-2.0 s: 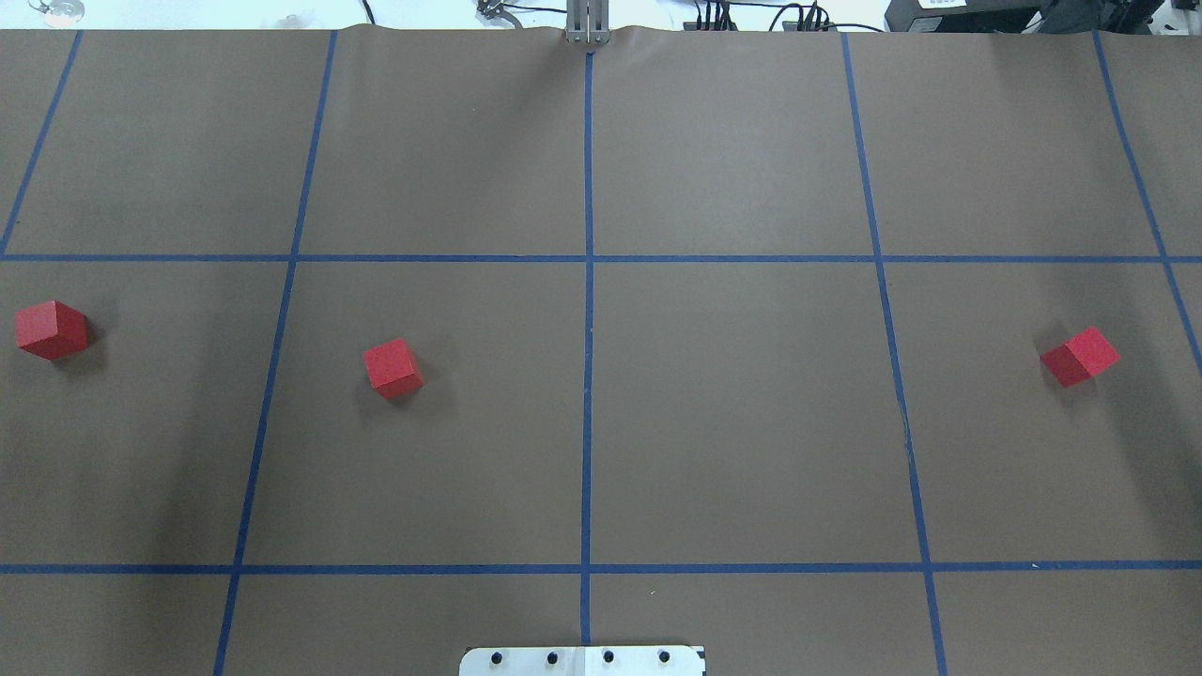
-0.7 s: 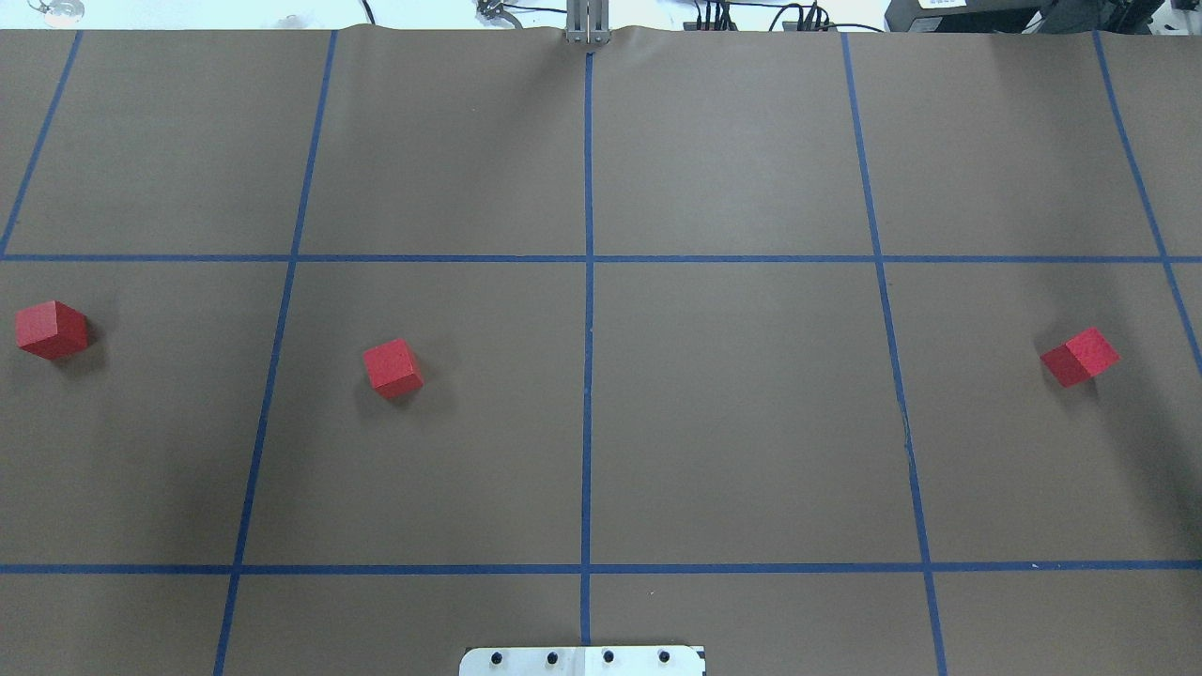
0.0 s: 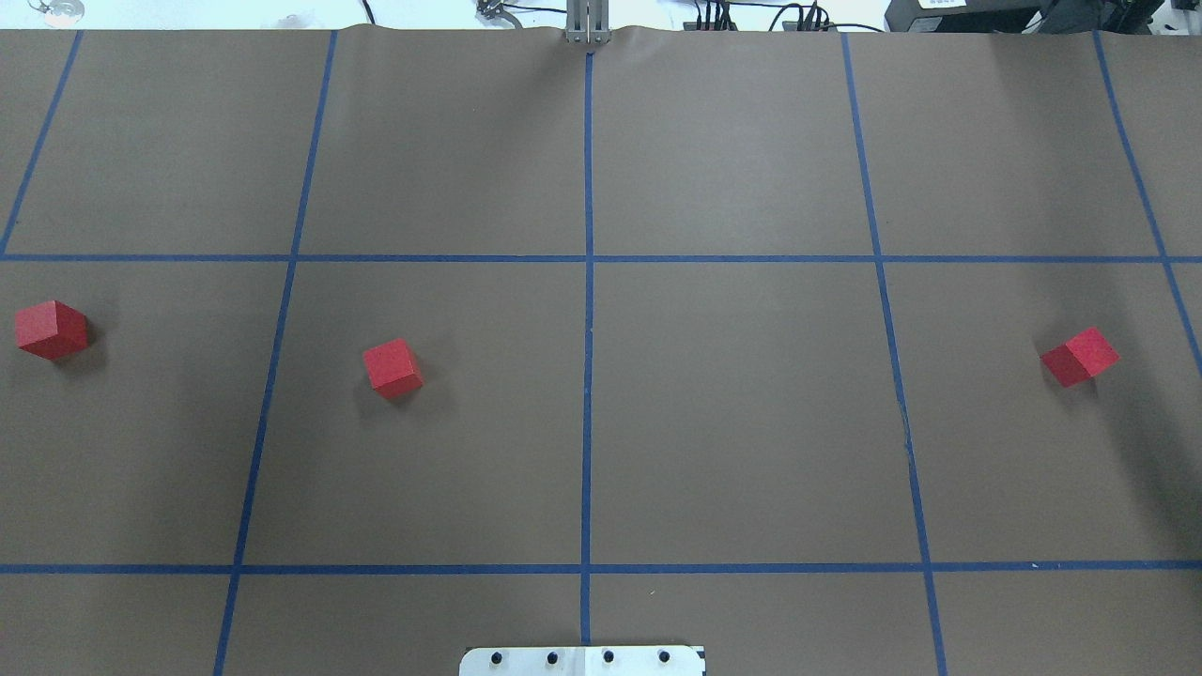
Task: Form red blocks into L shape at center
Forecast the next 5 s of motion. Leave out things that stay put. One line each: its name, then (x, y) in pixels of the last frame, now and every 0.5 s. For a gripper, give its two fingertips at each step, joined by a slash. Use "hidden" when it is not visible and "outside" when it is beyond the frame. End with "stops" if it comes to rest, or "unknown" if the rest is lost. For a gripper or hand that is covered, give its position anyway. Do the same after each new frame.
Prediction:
red cube: (1080, 357) (1080, 357) (1080, 357) (1080, 357) (1080, 357) (1080, 357) (1079, 357) (1077, 357) (1035, 334) (892, 290) (732, 320)
robot's right gripper: outside (1170, 251)/outside (1090, 324)/(1144, 298) (1081, 352)/(1136, 330) (1066, 359)/(1122, 336) (1059, 360)/(1114, 335) (1059, 361)/(1112, 334) (1061, 358)/(1097, 341) (1021, 329)/(1052, 315) (865, 276)/(901, 271) (693, 307)/(734, 307)

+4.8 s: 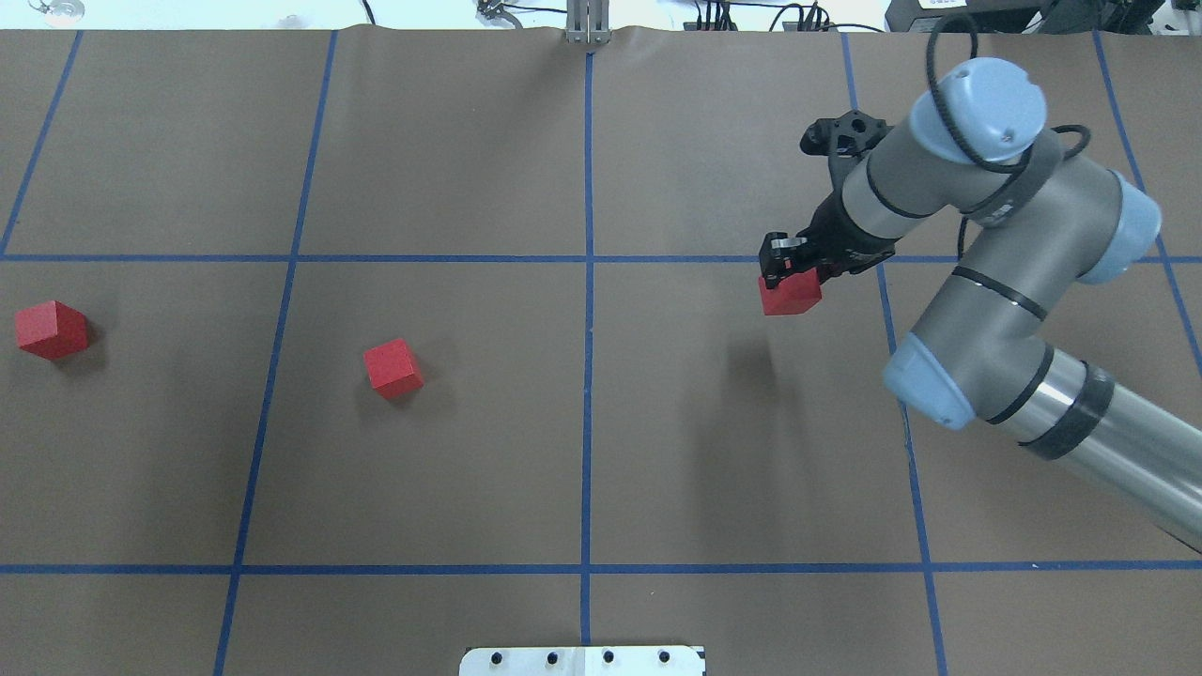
red cube: (791, 291) (665, 353) (616, 382) (586, 403) stops
robot's left gripper: outside outside outside outside outside outside outside outside outside (72, 168)/(129, 193) (201, 230)/(263, 243)
robot's right gripper: (765, 284)/(805, 282) (634, 345)/(677, 346) (573, 384)/(615, 386) (567, 397)/(609, 398) (568, 401)/(609, 402) (568, 401)/(609, 403) (566, 401)/(610, 402) (554, 397)/(616, 399) (569, 329)/(645, 335) (721, 220)/(798, 223) (868, 167)/(943, 158)

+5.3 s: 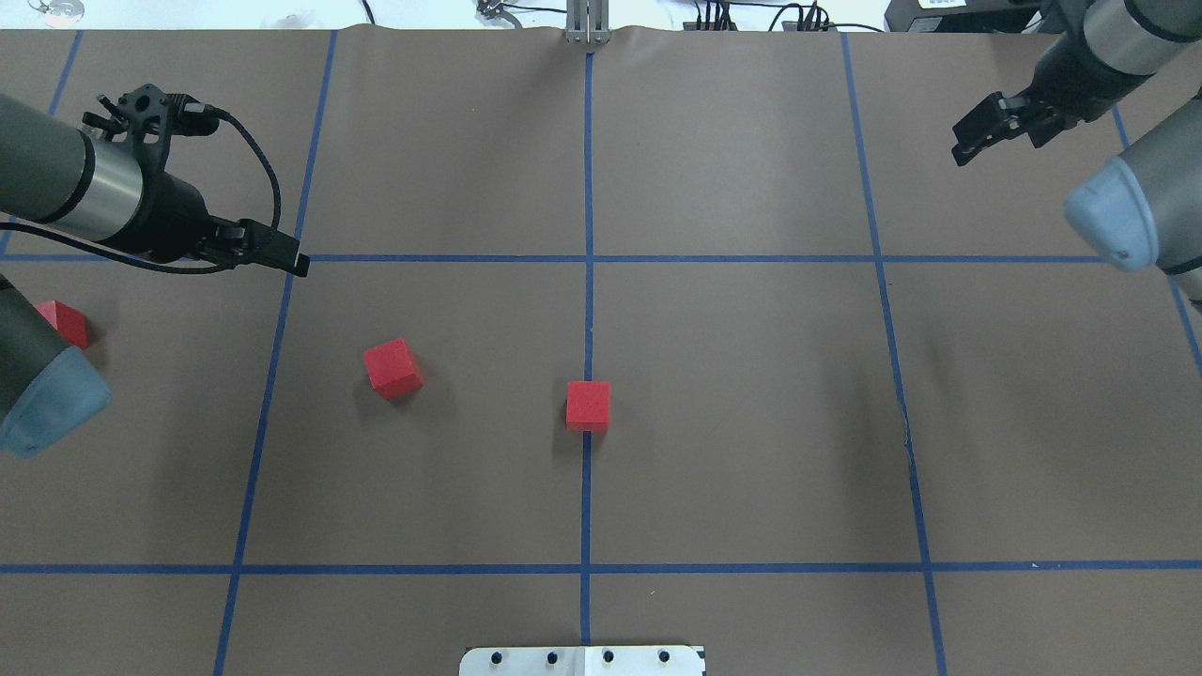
red cube: (393, 368) (393, 368) (393, 368) (393, 368) (393, 368) (393, 368) (393, 368) (393, 368) (393, 368) (390, 369) (449, 346)
robot's left gripper: (241, 260)/(306, 268) (258, 274)/(327, 277) (288, 292)/(362, 290) (332, 339)/(407, 333) (358, 389)/(431, 377) (371, 388)/(442, 378) (371, 382)/(437, 375) (365, 369)/(429, 362) (364, 369)/(421, 362) (365, 371)/(414, 365) (387, 358)/(429, 353)
robot's right gripper: (957, 159)/(1028, 141) (1058, 175)/(1127, 155) (1104, 215)/(1173, 196) stops

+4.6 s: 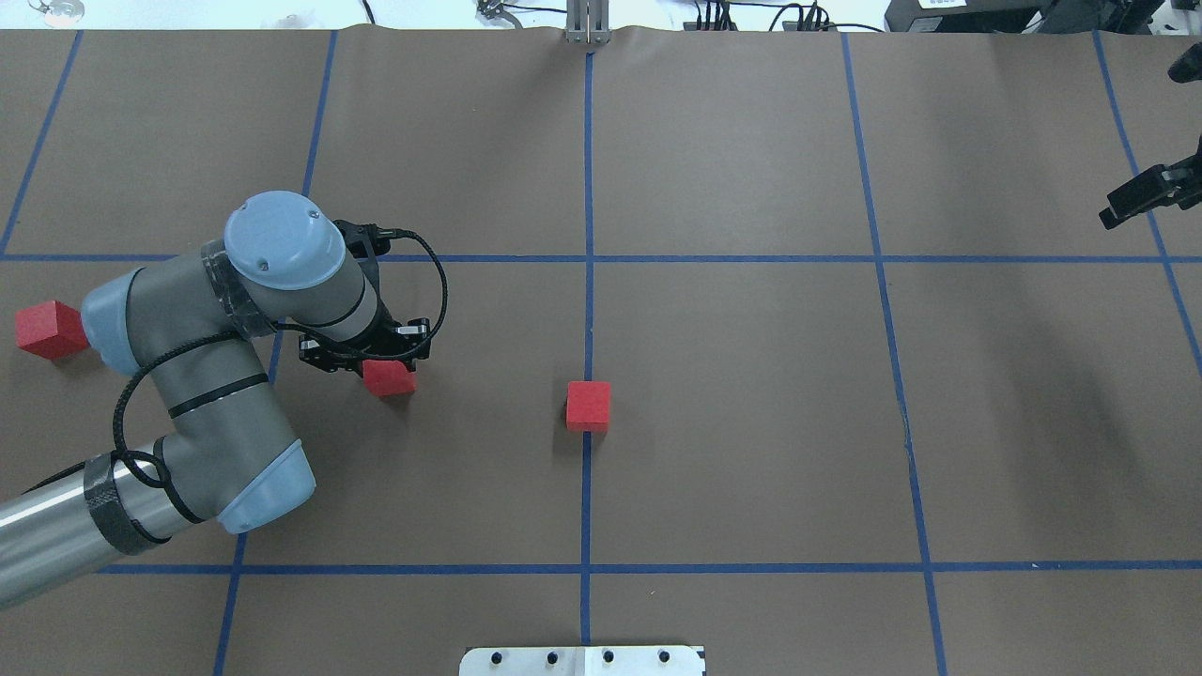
red cube: (389, 370) (469, 337) (549, 305) (597, 325) (604, 342) (596, 348) (591, 354) (590, 357) stops
robot's left gripper: (369, 371)/(415, 365) (401, 349)/(442, 344) (522, 300)/(564, 296) (590, 320)/(632, 323) (592, 336)/(633, 340) (578, 342)/(619, 345) (573, 349)/(614, 351) (571, 352)/(612, 354) (573, 358)/(614, 360) stops

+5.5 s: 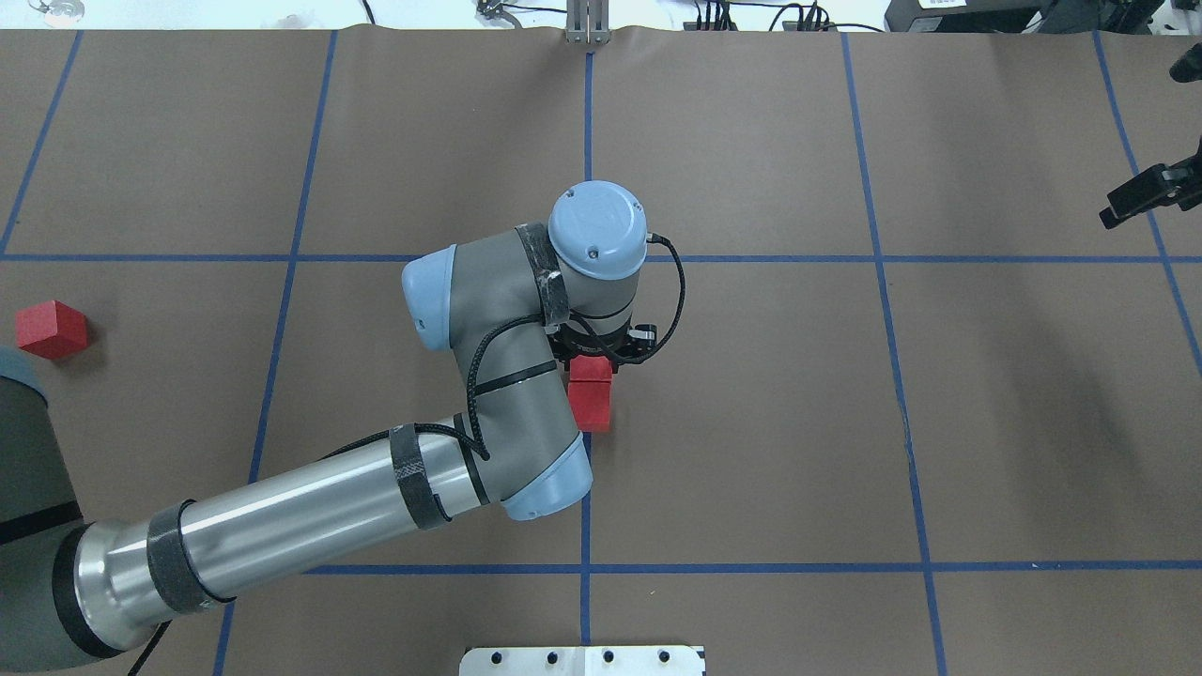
robot's left gripper: (573, 365)/(614, 367) (573, 365)/(613, 367) (572, 365)/(613, 367) (563, 366)/(610, 369) (554, 360)/(624, 364) (518, 345)/(596, 356) (278, 294)/(350, 323) (37, 255)/(97, 296) outside outside/(1, 323) outside/(22, 332)

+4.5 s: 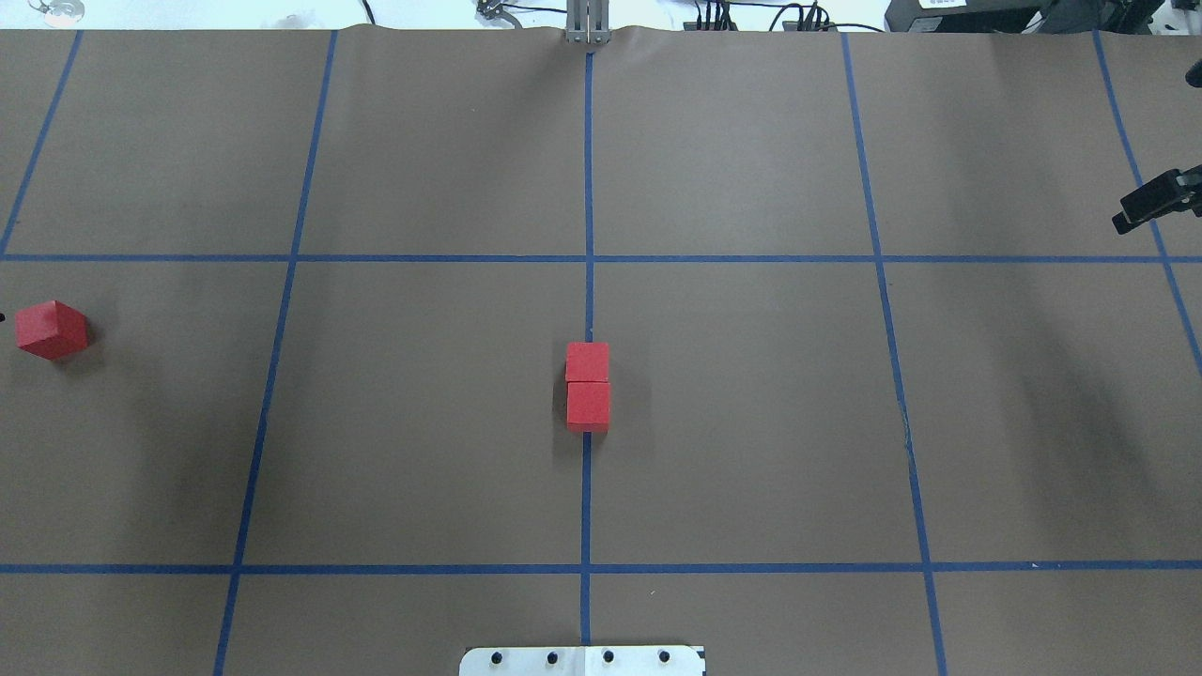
red cube: (53, 330) (53, 330) (53, 330) (53, 330) (53, 330) (53, 334) (94, 317) (193, 260) (301, 232) (425, 300) (497, 335)
robot's left gripper: outside/(1, 323) outside/(21, 331) (27, 298)/(55, 347) (35, 294)/(57, 348) (32, 305)/(49, 359) (37, 325)/(48, 360) (76, 309)/(86, 341) (179, 251)/(187, 286) (284, 216)/(291, 254) (413, 288)/(416, 328) (489, 320)/(490, 360)
robot's right gripper: (1120, 226)/(1191, 209) (1119, 225)/(1190, 208) (1117, 222)/(1187, 205) (1115, 220)/(1186, 203) (1115, 220)/(1185, 203) (1114, 220)/(1185, 203) (1114, 220)/(1185, 203) (1116, 223)/(1187, 206) (1134, 226)/outside (1162, 230)/outside (1174, 236)/outside

